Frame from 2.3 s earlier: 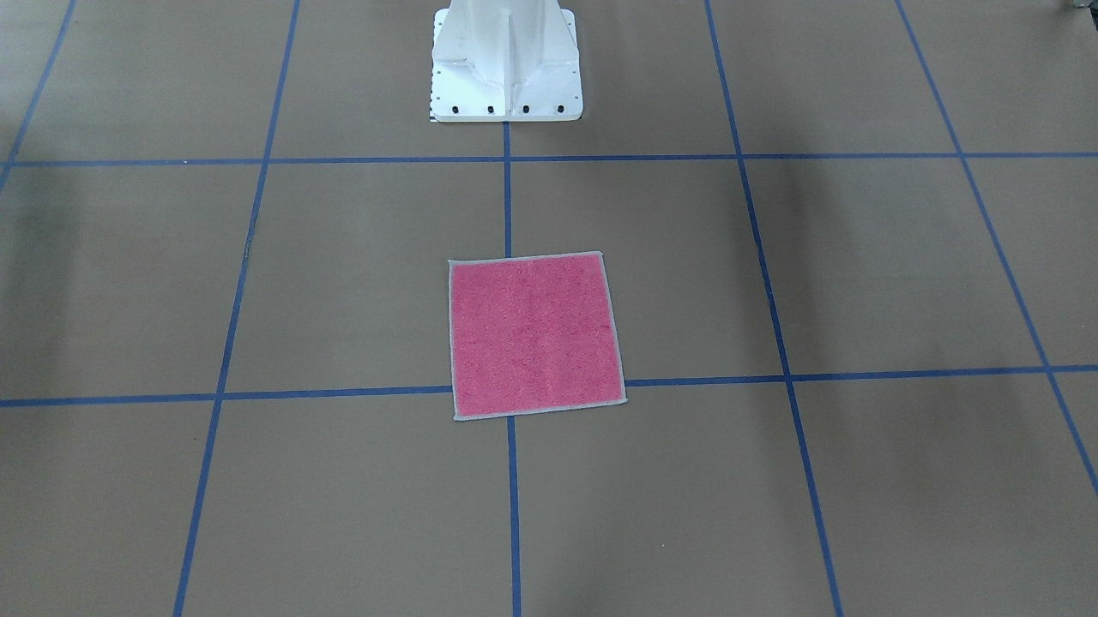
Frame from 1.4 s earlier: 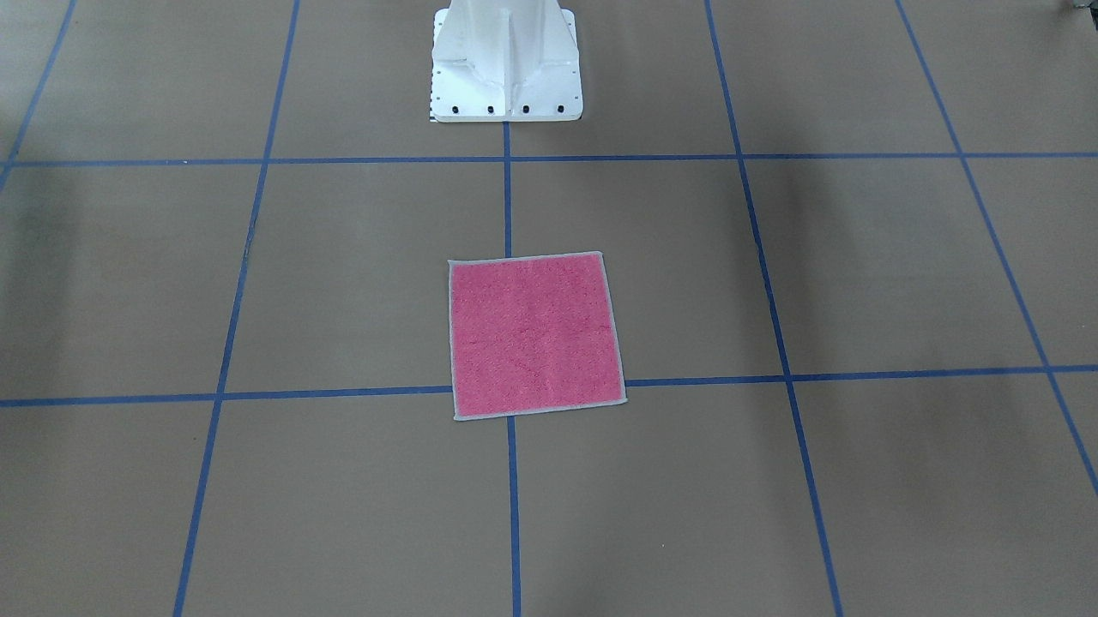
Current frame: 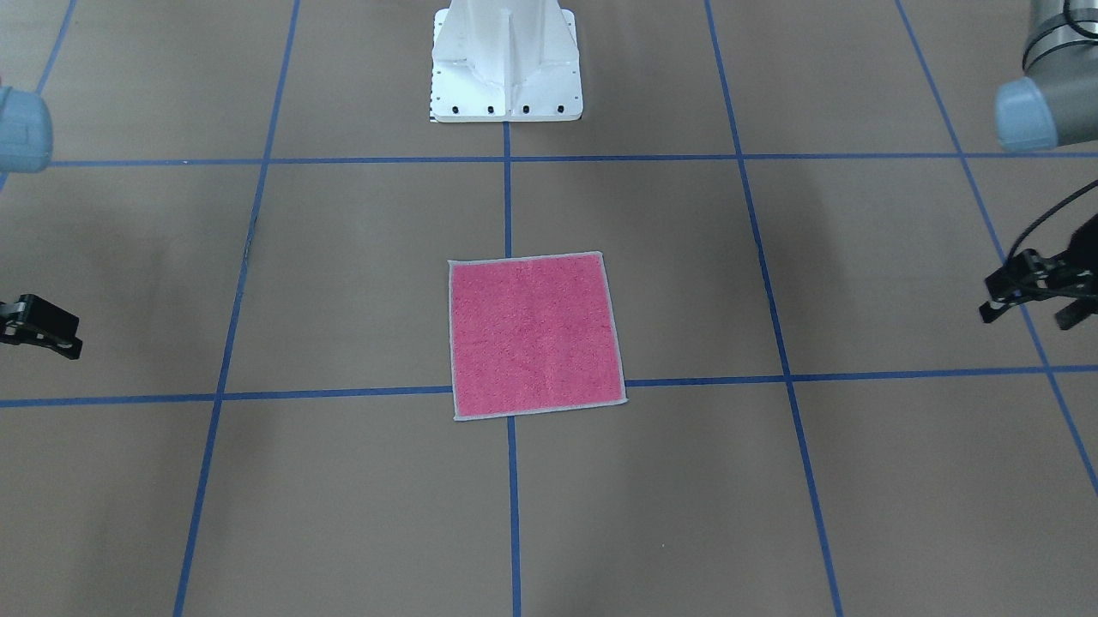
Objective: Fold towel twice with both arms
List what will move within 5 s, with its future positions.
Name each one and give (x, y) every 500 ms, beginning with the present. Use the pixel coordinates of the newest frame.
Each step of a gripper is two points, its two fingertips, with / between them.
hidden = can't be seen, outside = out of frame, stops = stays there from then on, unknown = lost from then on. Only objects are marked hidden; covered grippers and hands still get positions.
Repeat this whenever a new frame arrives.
robot's left gripper: (1053, 324)/(982, 317) (826, 311)/(776, 317) (678, 287)/(632, 299) (645, 277)/(599, 287) (643, 276)/(596, 285) (640, 275)/(594, 284) (641, 277)/(594, 286) (642, 277)/(595, 287) (641, 277)/(595, 287) (638, 277)/(591, 286) (627, 269)/(580, 278)
robot's right gripper: (78, 353)/outside (142, 344)/(70, 345) (251, 305)/(187, 309) (405, 257)/(346, 259) (467, 234)/(412, 238) (485, 260)/(432, 259) (485, 273)/(439, 269) (478, 276)/(449, 273) (468, 273)/(464, 273) (467, 270)/(466, 270) (461, 277)/(461, 277)

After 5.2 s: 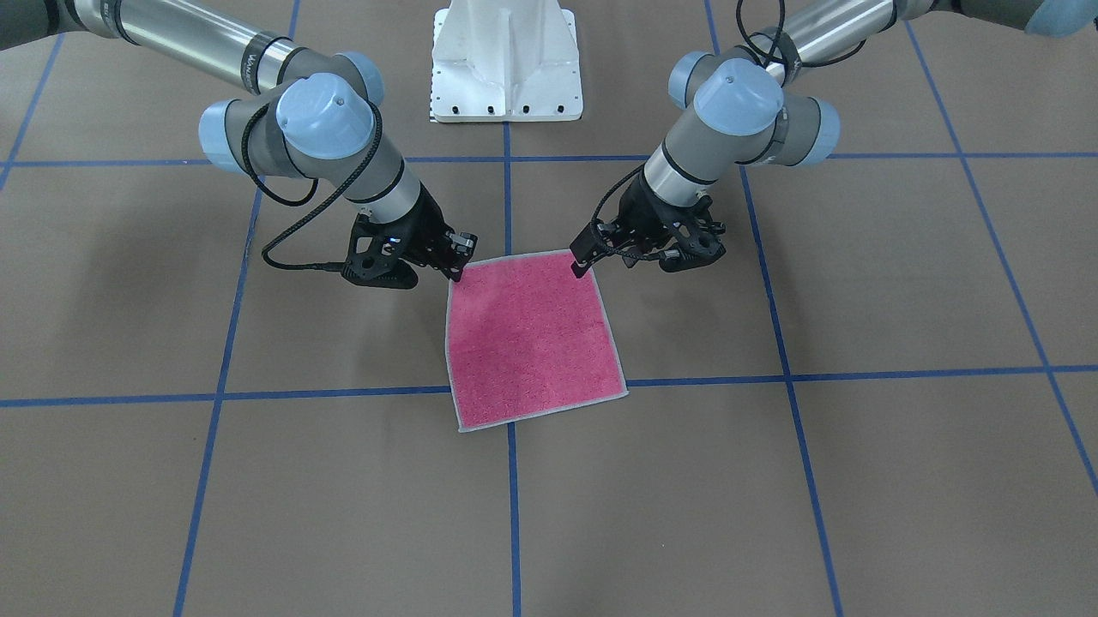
robot's left gripper: (623, 266)/(576, 274) (613, 259)/(566, 267) (600, 260)/(553, 270) (586, 256)/(539, 266) (575, 251)/(529, 262) (559, 254)/(514, 265) (557, 255)/(514, 267) (550, 251)/(507, 261) (545, 249)/(503, 259) stops

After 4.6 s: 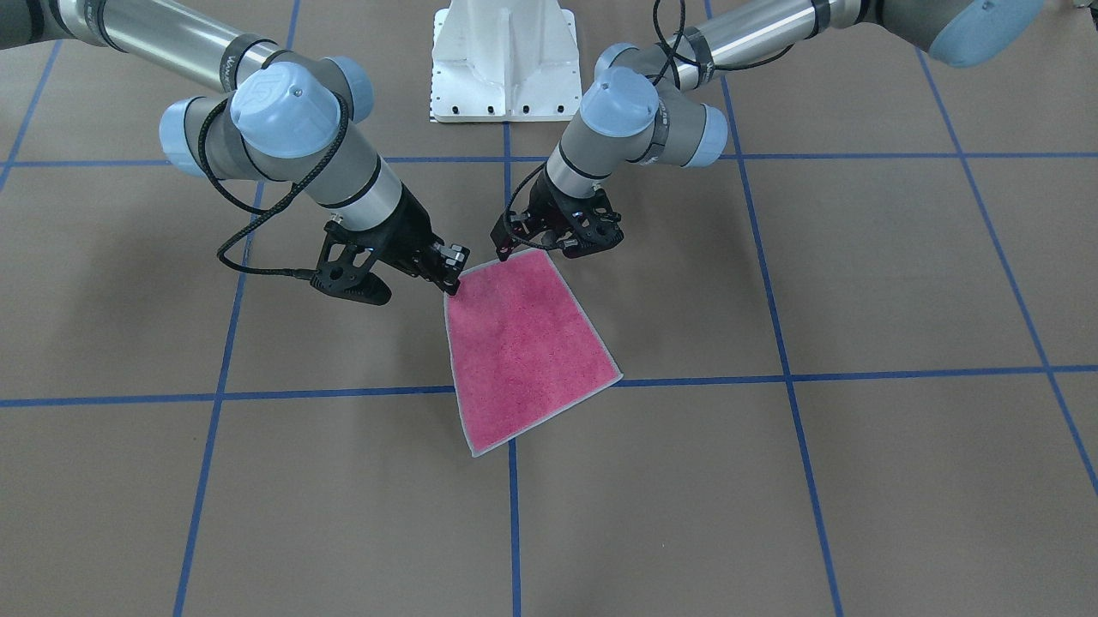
pink and grey towel: (523, 346) (523, 346) (522, 346) (521, 347) (519, 349) (518, 350) (515, 348) (511, 340) (506, 332) (504, 336) (504, 347)
robot's left gripper: (541, 249)/(500, 258) (539, 249)/(498, 258) (540, 250)/(499, 259) (542, 252)/(501, 261) (542, 254)/(502, 263) (525, 259)/(513, 262) (517, 262)/(516, 262) (534, 258)/(534, 258) (546, 265)/(545, 265) (562, 289)/(561, 289) (573, 315)/(573, 315)
robot's right gripper: (456, 291)/(456, 291) (453, 292)/(453, 292) (452, 292)/(451, 292) (451, 293)/(450, 292) (450, 293)/(449, 293) (450, 293)/(449, 293) (446, 290)/(446, 290) (438, 255)/(438, 255) (449, 256)/(448, 256) (444, 312)/(443, 312) (433, 351)/(433, 351)

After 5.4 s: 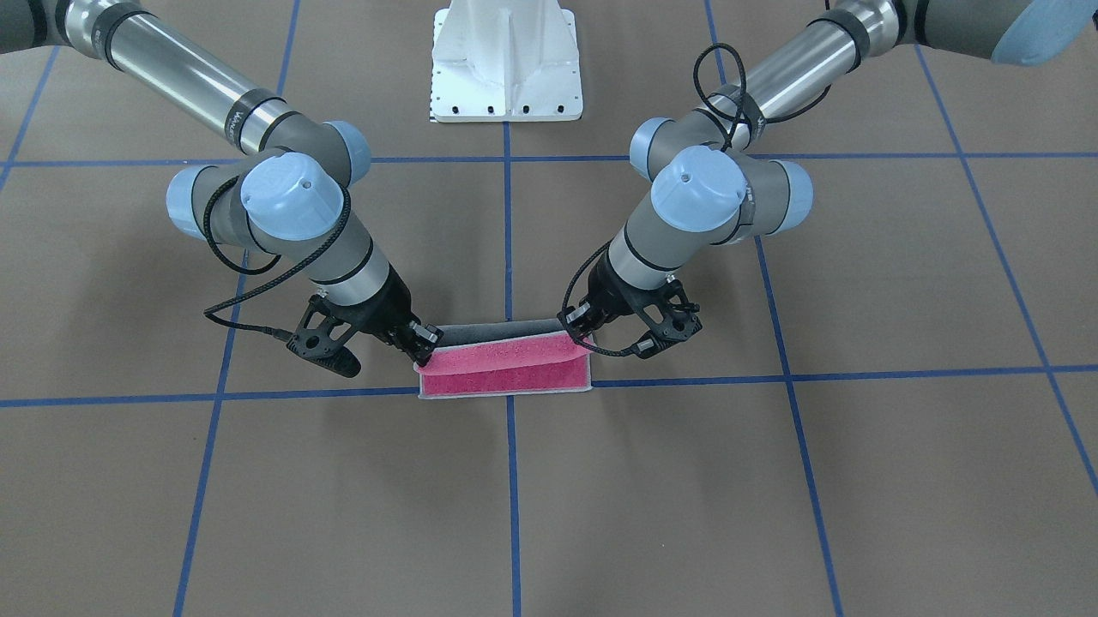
pink and grey towel: (504, 357) (504, 358) (505, 359) (505, 363) (506, 367) (506, 367) (506, 366) (511, 351) (524, 316) (536, 280) (546, 267)
robot's left gripper: (575, 339)/(574, 339) (573, 347)/(572, 347) (581, 340)/(558, 351) (604, 339)/(555, 362) (627, 357)/(579, 383) (652, 361)/(603, 389) (658, 363)/(609, 392) (662, 366)/(614, 395) (678, 372)/(631, 403) (686, 373)/(639, 404) (687, 370)/(640, 401)
robot's right gripper: (427, 363)/(426, 363) (434, 361)/(433, 361) (443, 364)/(427, 358) (457, 367)/(407, 348) (448, 362)/(398, 339) (449, 349)/(403, 326) (442, 345)/(412, 330) (432, 331)/(431, 331) (462, 260)/(461, 260) (531, 196)/(530, 196) (579, 209)/(579, 209)

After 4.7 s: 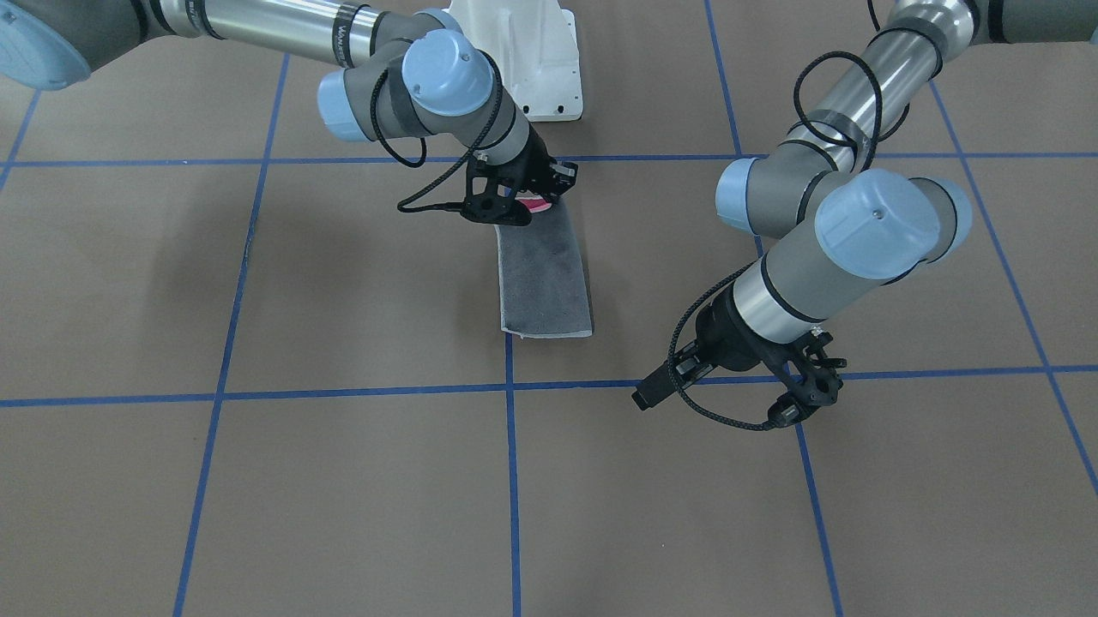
robot's left gripper: (687, 372)/(640, 402) (688, 370)/(641, 401) (691, 369)/(643, 398) (679, 326)/(635, 352) (607, 265)/(564, 287) (607, 209)/(564, 225) (610, 202)/(567, 217) (609, 206)/(569, 220) (591, 212)/(577, 216) (561, 193)/(560, 193) (549, 213)/(548, 213)
robot's right gripper: (559, 200)/(558, 200) (590, 210)/(583, 210) (607, 201)/(563, 204) (508, 260)/(451, 264) (420, 319)/(363, 318) (412, 329)/(355, 326) stops

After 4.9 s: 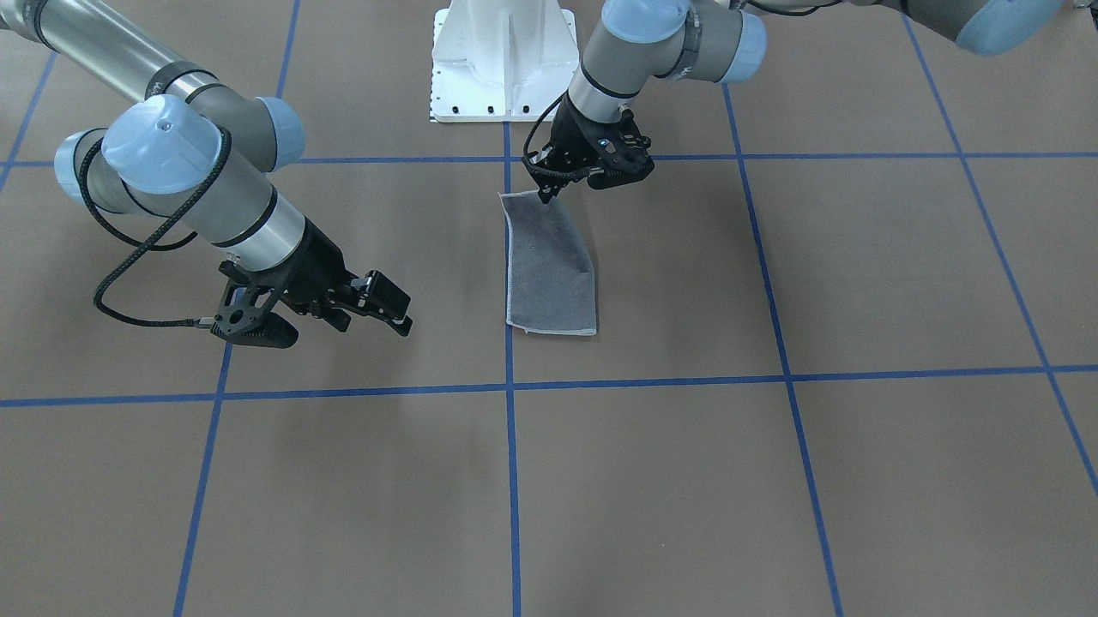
pink and grey towel: (549, 264) (557, 285) (565, 306) (571, 321) (574, 326) (576, 329) stops
robot's left gripper: (544, 202)/(543, 202) (561, 261)/(560, 262) (569, 318)/(568, 318) (580, 331)/(579, 332) (580, 330)/(579, 331) (604, 335)/(603, 336) (612, 338)/(601, 344) (624, 329)/(583, 351) (618, 343)/(575, 367) (624, 362)/(581, 386) (641, 387)/(598, 415)
robot's right gripper: (408, 332)/(352, 329) (406, 333)/(350, 329) (405, 334)/(349, 331) (402, 337)/(346, 333) (398, 341)/(342, 336) (397, 342)/(341, 337) (397, 342)/(341, 337) (389, 351)/(333, 344) (383, 355)/(327, 348) (377, 360)/(321, 353) (365, 368)/(309, 359)

